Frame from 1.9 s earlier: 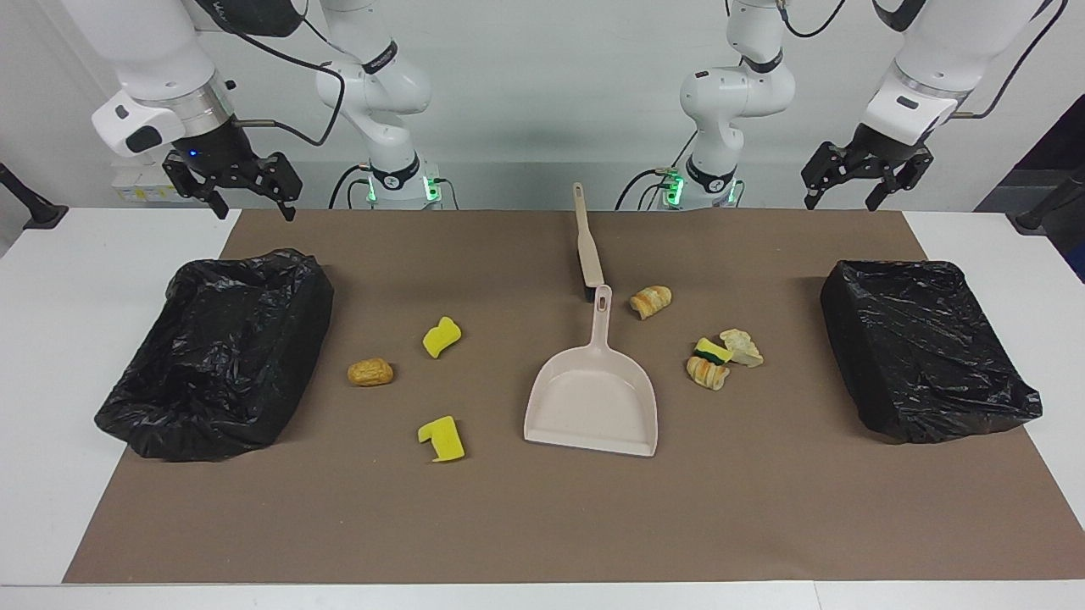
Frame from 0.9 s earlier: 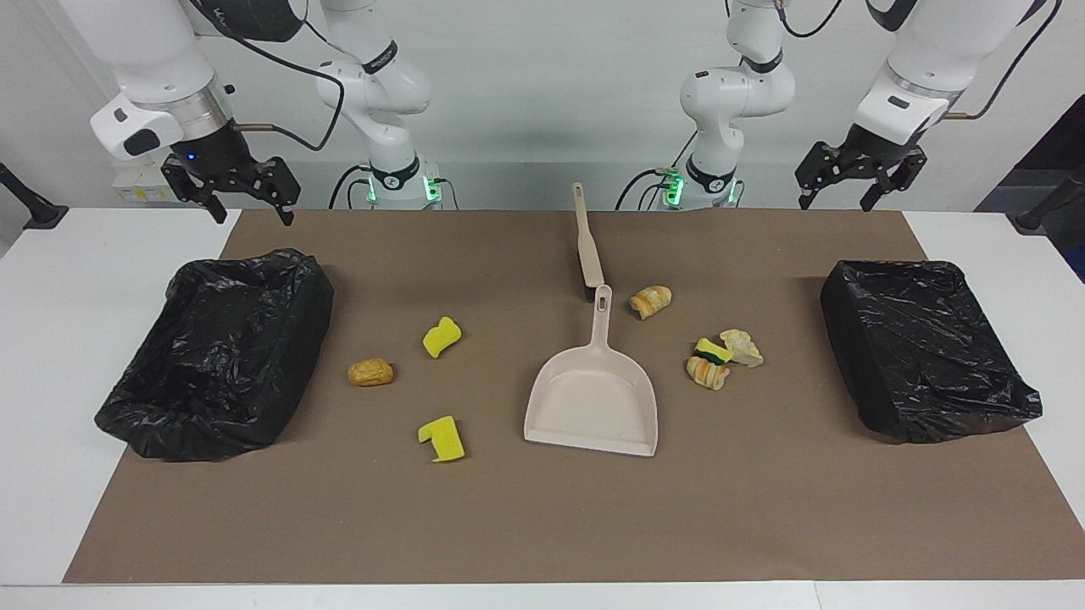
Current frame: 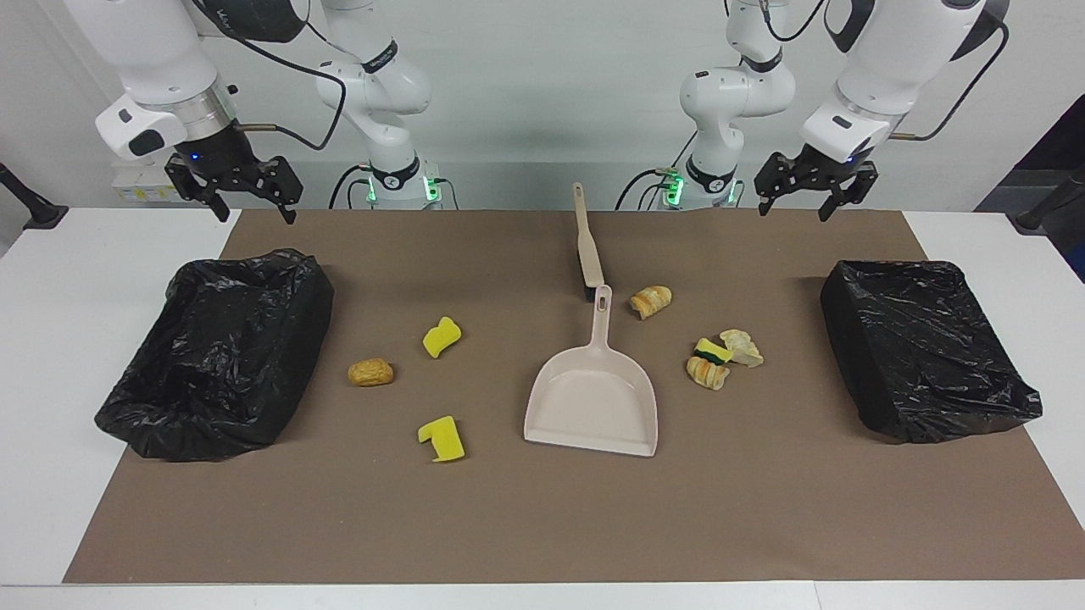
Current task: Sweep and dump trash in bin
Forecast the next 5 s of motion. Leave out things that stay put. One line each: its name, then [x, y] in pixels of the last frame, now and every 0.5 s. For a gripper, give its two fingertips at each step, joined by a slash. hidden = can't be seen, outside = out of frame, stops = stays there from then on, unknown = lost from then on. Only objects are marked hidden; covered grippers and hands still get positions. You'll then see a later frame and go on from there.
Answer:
beige dustpan: [592, 395] [592, 395] [592, 395] [592, 395] [592, 395] [592, 395] [592, 395] [592, 395] [588, 395] [584, 396] [562, 390]
beige hand brush: [587, 249] [587, 249] [587, 249] [587, 249] [587, 249] [587, 249] hidden hidden hidden hidden [621, 256]
robot's left gripper: [758, 214]/[813, 218] [669, 214]/[721, 216] [611, 205]/[658, 207] [566, 218]/[607, 218] [568, 225]/[607, 223] [565, 223]/[604, 221] [574, 226]/[600, 224] [581, 226]/[591, 226] [581, 226]/[591, 226] [582, 226]/[592, 226] [598, 226]/[609, 225]
robot's right gripper: [227, 217]/[289, 220] [228, 217]/[290, 219] [232, 217]/[294, 219] [272, 238]/[332, 238] [390, 284]/[447, 284] [489, 309]/[541, 309] [564, 325]/[606, 329] [587, 320]/[619, 324] [583, 322]/[610, 326] [576, 326]/[591, 329] [523, 315]/[539, 313]

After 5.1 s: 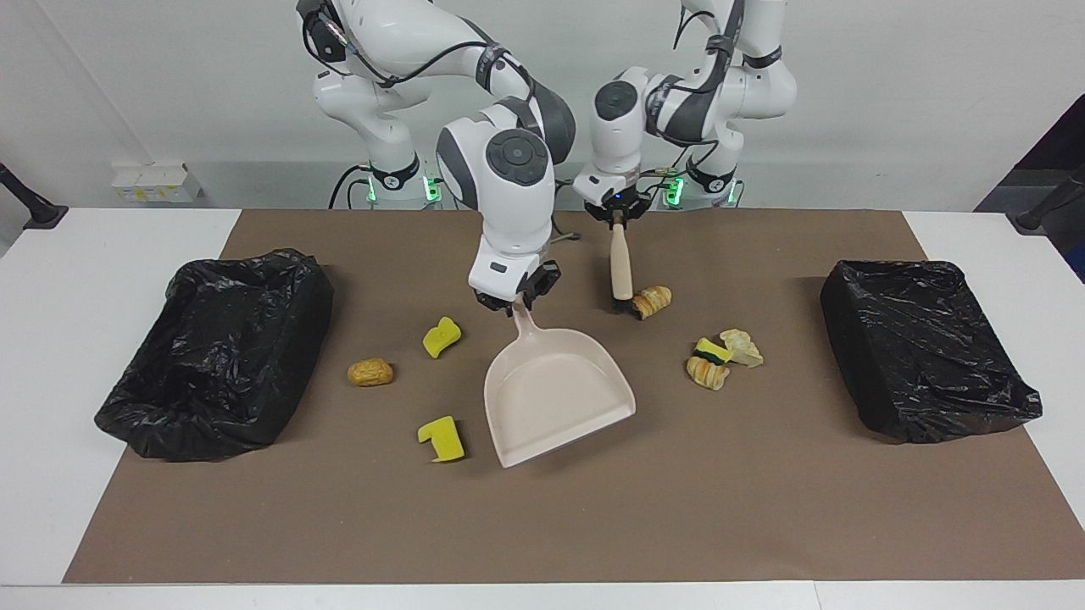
beige dustpan: [554, 388] [563, 361] [558, 336] [561, 325] [568, 328] [573, 332] [575, 334] [574, 335] [573, 330] [577, 321] [581, 314]
beige hand brush: [621, 256] [686, 287] [762, 341] [768, 360] [733, 352] [668, 326] [628, 310] [646, 311] [739, 303] [771, 297] [682, 287]
striped bread piece: [705, 373] [705, 373] [705, 373] [705, 373] [699, 373] [641, 357] [589, 345] [574, 343] [573, 338] [577, 331] [581, 324]
yellow-green sponge piece: [712, 352] [712, 352] [712, 352] [712, 352] [698, 347] [631, 318] [576, 317] [562, 325] [559, 321] [562, 316] [566, 309]
pale bread chunk: [741, 347] [741, 347] [741, 347] [741, 345] [736, 338] [732, 334] [731, 334] [731, 334] [731, 334] [731, 334] [676, 344]
robot's left gripper: [608, 228]/[619, 227] [682, 244]/[694, 244] [767, 300]/[781, 299] [751, 328]/[764, 327] [712, 319]/[724, 318] [652, 294]/[664, 294] [602, 273]/[613, 274] [683, 277]/[695, 274] [745, 270]/[755, 265] [714, 263]/[724, 260] [637, 253]/[648, 252]
robot's right gripper: [510, 313]/[526, 308] [500, 306]/[511, 296] [487, 314]/[492, 300] [488, 316]/[490, 303] [502, 317]/[504, 305] [508, 323]/[511, 311] [508, 323]/[510, 311] [504, 326]/[506, 314] [508, 324]/[508, 312] [516, 316]/[515, 305] [514, 317]/[514, 305]

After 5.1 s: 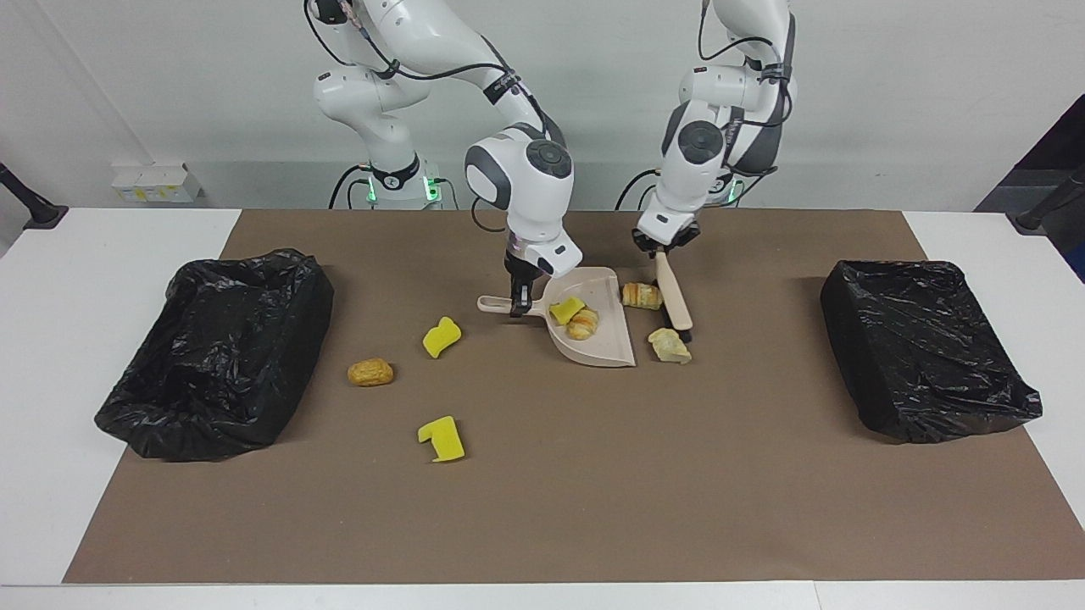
beige dustpan: [581, 313] [579, 315] [562, 326] [543, 335] [545, 332] [553, 329] [558, 334] [551, 347] [546, 349] [485, 327] [346, 320]
beige hand brush: [671, 286] [635, 276] [621, 275] [712, 325] [717, 329] [640, 303] [603, 290] [610, 292] [618, 293] [595, 256] [585, 258]
striped bread roll: [641, 297] [624, 292] [613, 304] [629, 326] [631, 329] [592, 316] [564, 315] [561, 326] [558, 327] [493, 302] [350, 296]
striped bread piece: [581, 324] [579, 324] [563, 334] [544, 343] [547, 341] [553, 339] [553, 350] [543, 364] [538, 366] [477, 349] [336, 342]
yellow-green sponge piece: [566, 308] [564, 309] [548, 317] [529, 326] [532, 324] [538, 324] [538, 333] [529, 345] [524, 347] [460, 329] [319, 319]
pale bread chunk: [670, 346] [665, 341] [665, 341] [665, 341] [665, 341] [614, 323] [584, 314] [581, 326] [579, 329] [515, 299] [377, 293]
robot's left gripper: [632, 252]/[643, 251] [592, 239]/[603, 239] [637, 252]/[648, 252] [700, 295]/[712, 293] [673, 289]/[684, 288] [600, 264]/[611, 264] [584, 257]/[595, 258] [593, 261]/[604, 260] [612, 248]/[623, 246] [571, 225]/[582, 224] [567, 236]/[578, 234]
robot's right gripper: [513, 317]/[513, 305] [507, 320]/[507, 308] [474, 328]/[476, 316] [472, 329]/[473, 317] [482, 329]/[482, 317] [486, 333]/[486, 321] [489, 336]/[490, 325] [474, 347]/[476, 335] [457, 344]/[460, 331] [375, 334]/[378, 319] [229, 328]/[234, 312]

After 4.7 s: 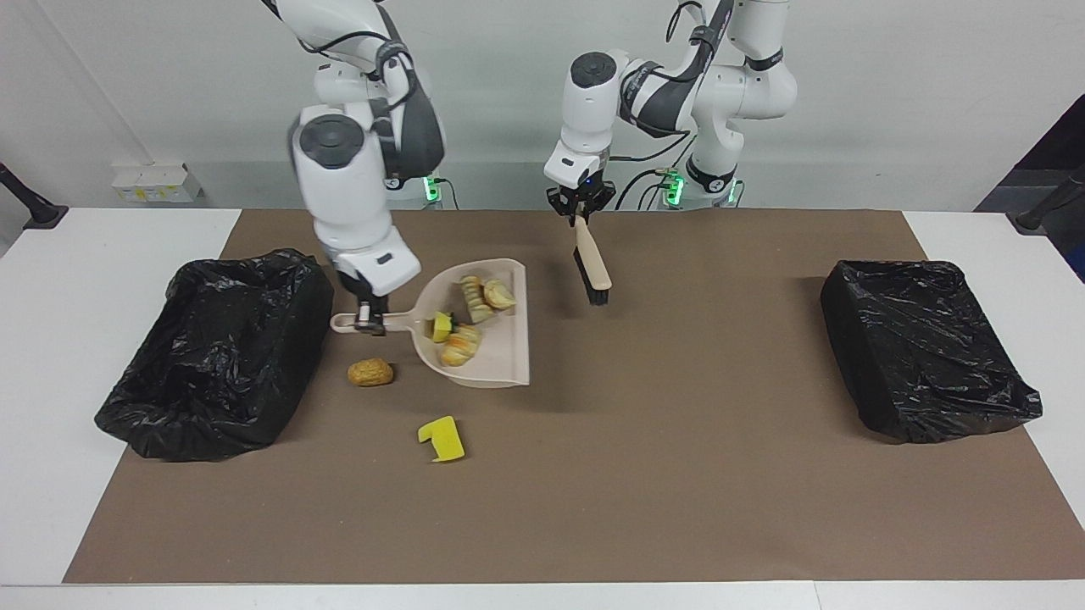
beige dustpan: [466, 324] [250, 316] [159, 299] [144, 280] [132, 261] [182, 264] [275, 295] [415, 344] [500, 367] [559, 396] [569, 409]
striped bread roll: [475, 298] [251, 294] [168, 278] [217, 274] [261, 271] [263, 271] hidden [263, 271] stops
striped bread piece: [459, 346] [239, 338] [145, 318] [175, 313] [206, 308] [234, 308] hidden [234, 308] stops
yellow-green sponge piece: [442, 327] [222, 313] [135, 291] [157, 284] [182, 282] [207, 307] hidden [210, 305] stops
pale bread chunk: [497, 295] [281, 291] [203, 280] [242, 285] [276, 290] [276, 290] hidden [276, 290] stops
robot's left gripper: [570, 231]/[580, 229] [565, 236]/[576, 234] [566, 238]/[576, 237] [567, 240]/[578, 239] [565, 252]/[598, 247] [639, 272]/[683, 266] [731, 269]/[777, 266] [780, 239]/[834, 236] [809, 242]/[863, 238] stops
robot's right gripper: [310, 333]/[314, 317] [153, 314]/[162, 298] [46, 268]/[58, 253] [43, 221]/[55, 208] [13, 199]/[27, 186] [110, 233]/[122, 221] [243, 281]/[256, 270] [382, 295]/[397, 288] [468, 297]/[484, 293] [544, 327]/[560, 326] [547, 339]/[580, 338]

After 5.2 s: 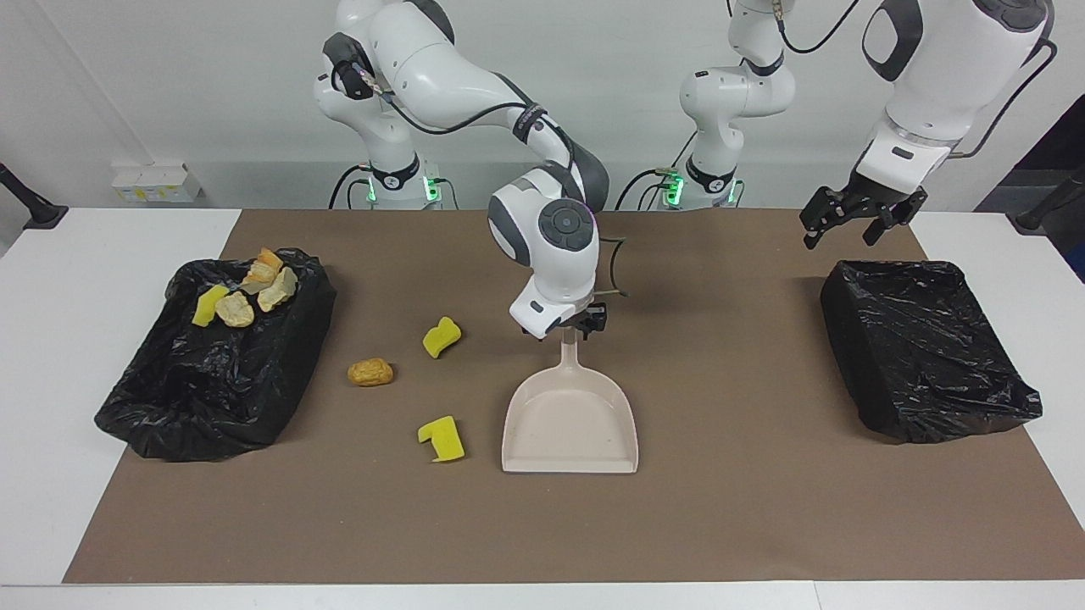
beige dustpan: [570, 413] [570, 413] [570, 413] [570, 413] [570, 413] [570, 413] [575, 425] [613, 415] [604, 361] [605, 342] [603, 338]
beige hand brush: hidden hidden [578, 263] [578, 263] hidden hidden [431, 293] [348, 320] [343, 336] [390, 336] [499, 333]
brown oval bread: [371, 373] [371, 373] [371, 373] [371, 373] [371, 373] [371, 373] [371, 373] [371, 373] [372, 373] [421, 367] [529, 350]
small yellow sponge piece: [442, 336] [442, 336] [442, 336] [442, 336] [442, 336] [442, 336] [442, 336] [442, 336] [442, 336] [446, 335] [512, 319]
robot's left gripper: [813, 247]/[868, 243] [781, 300]/[837, 298] [657, 356]/[707, 350] [571, 350]/[619, 344] [550, 348]/[595, 342] [561, 351]/[588, 348] [577, 354]/[593, 356] [651, 345]/[667, 353] [661, 320]/[670, 333] [663, 307]/[669, 319] [662, 306]/[668, 318]
robot's right gripper: [534, 331]/[580, 330] [542, 277]/[588, 275] [556, 234]/[594, 232] [558, 237]/[582, 236] [569, 234]/[579, 234] [529, 225]/[540, 227] [446, 255]/[457, 259] [360, 280]/[372, 283] [346, 298]/[358, 300] [411, 298]/[423, 297] [486, 298]/[497, 296]

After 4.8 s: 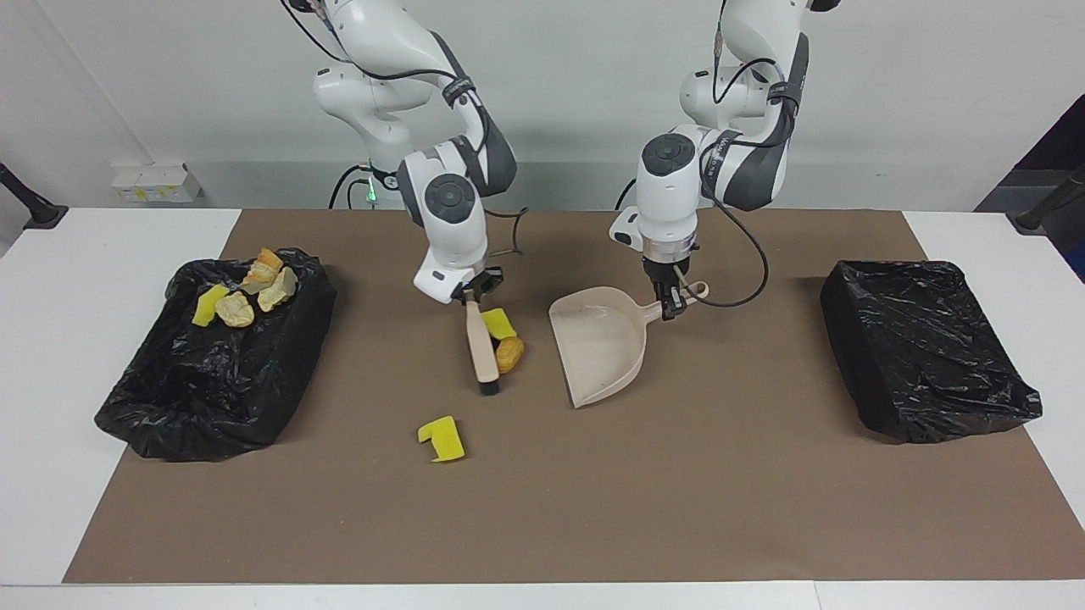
beige dustpan: [604, 339] [601, 338] [599, 337] [590, 342] [575, 348] [571, 349] [574, 356] [588, 371] [609, 387] [685, 395] [873, 371]
beige hand brush: [480, 337] [531, 326] [528, 331] [442, 362] [429, 408] [497, 379] [534, 343] [506, 330] [474, 320] [500, 302] [555, 270]
brown oval bread: [509, 354] [561, 343] [578, 338] [565, 344] [552, 351] [552, 352] [581, 339] [598, 348] [615, 363] [683, 368] [856, 341]
small yellow sponge piece: [497, 324] [536, 312] [557, 309] [551, 317] [535, 324] [532, 325] [551, 324] [564, 344] [578, 367] [647, 376] [825, 351]
L-shaped yellow sponge piece: [442, 439] [442, 439] [442, 439] [442, 439] [465, 429] [525, 384] [565, 352] [572, 364] [580, 384] [653, 394] [841, 372]
robot's left gripper: [663, 306]/[669, 319] [659, 306]/[664, 318] [655, 306]/[661, 318] [636, 308]/[645, 319] [623, 307]/[632, 318] [623, 307]/[632, 318] [625, 312]/[634, 322] [637, 323]/[649, 333] [657, 334]/[670, 344] [756, 324]/[773, 332] [898, 303]/[917, 312]
robot's right gripper: [461, 303]/[473, 300] [528, 291]/[539, 287] [504, 296]/[517, 292] [363, 343]/[377, 340] [392, 387]/[404, 382] [464, 349]/[474, 342] [503, 309]/[512, 302] [444, 297]/[456, 290] [454, 277]/[467, 273] [506, 239]/[518, 238] [550, 239]/[560, 239]

